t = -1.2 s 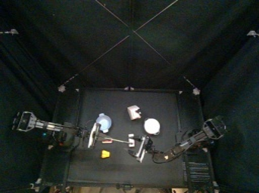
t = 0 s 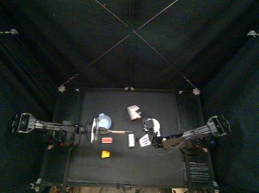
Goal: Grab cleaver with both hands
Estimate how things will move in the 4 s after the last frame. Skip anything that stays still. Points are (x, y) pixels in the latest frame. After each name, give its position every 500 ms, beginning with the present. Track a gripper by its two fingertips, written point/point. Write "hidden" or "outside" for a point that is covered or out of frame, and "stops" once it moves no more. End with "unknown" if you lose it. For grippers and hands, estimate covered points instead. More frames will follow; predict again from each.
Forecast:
cleaver: (120, 132) (119, 131) (120, 131) (121, 131) (122, 131) (122, 130) (123, 129) stops
robot's left gripper: (110, 131)/(110, 132) (111, 130)/(111, 131) (111, 130)/(111, 131) (112, 130)/(112, 131) (114, 130)/(114, 131) stops
robot's right gripper: (136, 137)/(143, 133) (134, 133)/(141, 126) (133, 136)/(136, 126) (130, 136)/(132, 126) (131, 134)/(133, 126) (131, 133)/(132, 127) (132, 131)/(132, 129) (135, 128)/(136, 125) (136, 128)/(137, 126)

